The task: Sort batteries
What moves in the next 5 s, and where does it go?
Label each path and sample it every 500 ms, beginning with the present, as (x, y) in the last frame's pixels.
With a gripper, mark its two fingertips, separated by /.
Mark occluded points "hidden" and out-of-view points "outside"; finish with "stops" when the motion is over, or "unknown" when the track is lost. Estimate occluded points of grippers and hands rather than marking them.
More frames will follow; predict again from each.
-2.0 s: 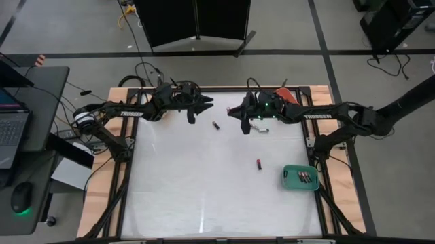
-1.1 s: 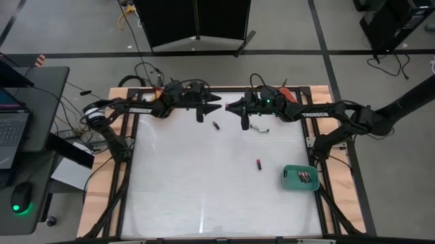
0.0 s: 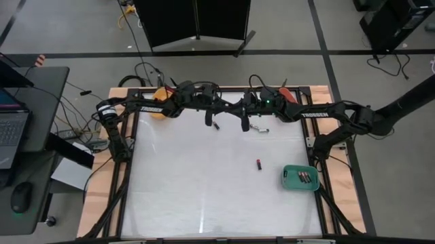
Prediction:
red and black battery: (227, 108) (226, 106) (216, 99) hidden hidden hidden (157, 105) hidden hidden hidden hidden
robot's left gripper: (232, 106)/(232, 108) (233, 102)/(233, 104) (227, 93)/(227, 95) (177, 101)/(178, 103) (160, 108)/(161, 110) (161, 107)/(163, 108) (162, 97)/(167, 102) (153, 102)/(156, 105) (149, 99)/(152, 101) (150, 100)/(154, 102) (150, 101)/(150, 101)
robot's right gripper: (226, 109)/(227, 107) (226, 107)/(227, 103) (230, 102)/(231, 96) (231, 104)/(233, 98) stops

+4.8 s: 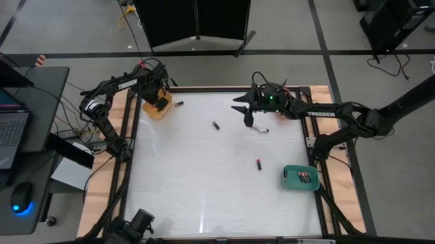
black and copper battery: (179, 104) (179, 104) (179, 104) hidden (179, 104) hidden hidden hidden (232, 104) (237, 107) (240, 110)
robot's left gripper: (149, 102)/(150, 103) (150, 95)/(150, 96) (186, 93)/(186, 93) (182, 101)/(183, 102) (180, 99)/(183, 103) (177, 102)/(180, 107) (184, 101)/(185, 102) (221, 93)/(221, 94) (233, 101)/(232, 102) (237, 105)/(236, 107) (238, 107)/(238, 109)
robot's right gripper: (232, 107)/(233, 100) (232, 107)/(233, 100) (232, 107)/(233, 105) (231, 112)/(231, 111) (231, 112)/(231, 111) (231, 112)/(231, 111) (231, 112)/(231, 111) (239, 115)/(240, 115) (239, 110)/(239, 108) (237, 115)/(238, 109) (237, 115)/(238, 110)

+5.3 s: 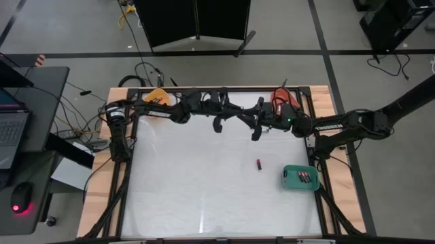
black and copper battery: (242, 111) (242, 113) (247, 120) hidden hidden hidden hidden hidden (290, 178) stops
robot's left gripper: (242, 109)/(242, 111) (243, 110)/(243, 112) (239, 96)/(238, 104) (226, 87)/(226, 95) (219, 84)/(219, 92) (219, 84)/(219, 92) (219, 85)/(219, 92) (219, 85)/(219, 92) (220, 89)/(219, 95) (219, 98)/(219, 98) (224, 102)/(224, 102)
robot's right gripper: (237, 115)/(238, 111) (237, 115)/(237, 113) (243, 120)/(244, 118) (267, 154)/(268, 153) (296, 181)/(299, 180) (298, 183)/(301, 182) (295, 181)/(298, 180) (293, 184)/(299, 181) (286, 157)/(291, 152) (266, 131)/(266, 130) (265, 134)/(266, 131)

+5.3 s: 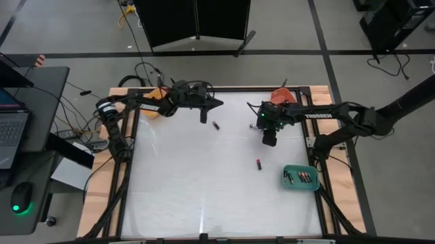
silver battery: (264, 130) hidden hidden hidden hidden hidden hidden hidden (277, 101) stops
robot's left gripper: (223, 103)/(223, 103) (218, 105)/(218, 106) (219, 104)/(219, 104) (210, 108)/(210, 108) (209, 108)/(209, 108) (209, 108)/(209, 108) (209, 108)/(209, 108) stops
robot's right gripper: (264, 135)/(265, 128) (263, 136)/(263, 131) (262, 129)/(262, 127) (278, 104)/(279, 103) (278, 103)/(280, 102) (278, 99)/(282, 96) (278, 101)/(278, 101) (266, 127)/(266, 127) (258, 159)/(261, 158) (256, 161)/(261, 160) (256, 163)/(261, 161)

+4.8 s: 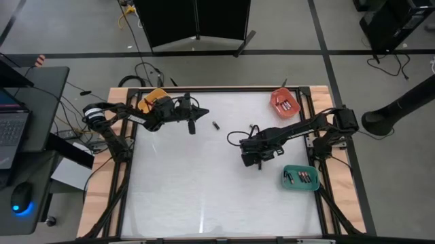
red and black battery: (259, 165) (258, 163) (245, 146) (228, 123) (226, 115) (226, 113) stops
robot's left gripper: (209, 111)/(209, 111) (209, 111)/(209, 112) (211, 113)/(211, 113) (215, 114)/(215, 114) (221, 113)/(221, 118) (225, 112)/(225, 119) (225, 113)/(225, 119) (228, 112)/(228, 118) (230, 112)/(230, 119) (230, 114)/(230, 116) (226, 110)/(226, 112)
robot's right gripper: (257, 162)/(262, 160) (258, 162)/(260, 162) (241, 141)/(243, 139) (224, 121)/(225, 119) (226, 112)/(226, 110) (226, 110)/(227, 108) (226, 110)/(227, 108) (226, 110)/(227, 108) (226, 110)/(227, 108) (226, 110)/(227, 108) (227, 111)/(228, 104)

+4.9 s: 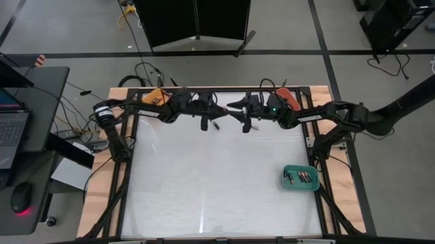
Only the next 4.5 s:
red and black battery: (225, 111) hidden hidden hidden hidden hidden (158, 106) (158, 106) hidden hidden
robot's left gripper: (228, 111)/(228, 113) (206, 105)/(206, 107) (173, 107)/(174, 108) (156, 107)/(158, 108) (159, 104)/(160, 105) (158, 107)/(160, 109) (160, 98)/(163, 101) (187, 100)/(189, 103) (197, 112)/(198, 114) (201, 120)/(202, 121)
robot's right gripper: (227, 111)/(227, 105) (232, 107)/(234, 102) (234, 106)/(234, 105) (234, 107)/(234, 106) (234, 107)/(234, 107) (234, 107)/(234, 107) (234, 107)/(234, 106) (234, 110)/(234, 110) (248, 131)/(249, 128) (248, 129)/(250, 125)

